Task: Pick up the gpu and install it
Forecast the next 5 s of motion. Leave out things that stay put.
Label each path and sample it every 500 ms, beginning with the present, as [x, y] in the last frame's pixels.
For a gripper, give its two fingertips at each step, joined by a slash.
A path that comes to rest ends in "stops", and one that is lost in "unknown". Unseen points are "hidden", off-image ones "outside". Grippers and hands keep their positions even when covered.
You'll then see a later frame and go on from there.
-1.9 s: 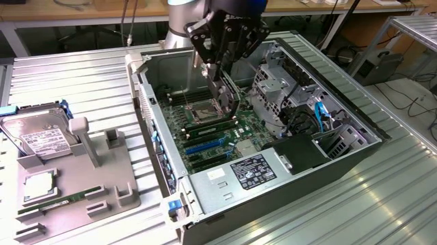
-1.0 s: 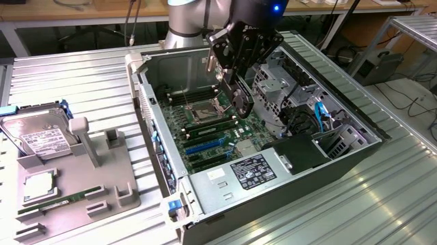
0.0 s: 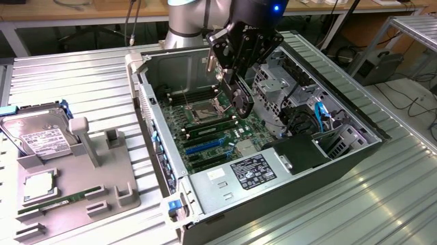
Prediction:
graphics card with black fan: [232, 87] [232, 87] [232, 87] [232, 87] [231, 87] [230, 87] [228, 87] [227, 88] [226, 89] [224, 90] [223, 92]
gripper: [238, 80]/[230, 82] [238, 80]/[230, 82] [238, 80]/[230, 82] [237, 80]/[230, 82] [237, 81]/[230, 83] [236, 82]/[229, 85] [235, 83]/[229, 86] [234, 84]/[229, 88] [232, 86]/[229, 91] stops

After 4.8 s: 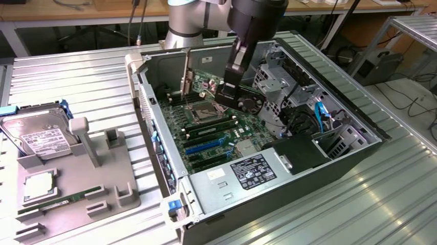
graphics card with black fan: [223, 91] [222, 93] [222, 95] [221, 97] [221, 99] [220, 101] [218, 104] [216, 107] [214, 111] [212, 114] [210, 117]
gripper: [231, 88]/[229, 94] [230, 90]/[230, 95] [230, 91]/[230, 97] [229, 93]/[230, 99] [228, 94]/[231, 100] [228, 95]/[231, 101] [227, 97]/[231, 103] [224, 100]/[227, 106] [221, 104]/[224, 110] [217, 109]/[220, 115] [215, 114]/[218, 120]

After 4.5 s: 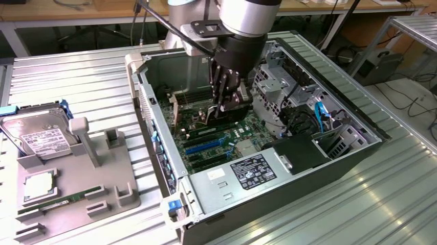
graphics card with black fan: [212, 114] [210, 117] [209, 120] [207, 123] [206, 126] [205, 128] [204, 131] [203, 134] [203, 135] stops
gripper: [217, 109]/[220, 115] [215, 114]/[218, 120] [214, 117]/[217, 123] [212, 121]/[215, 126] [211, 124]/[214, 130] [211, 127]/[213, 133] [210, 129]/[213, 135] stops

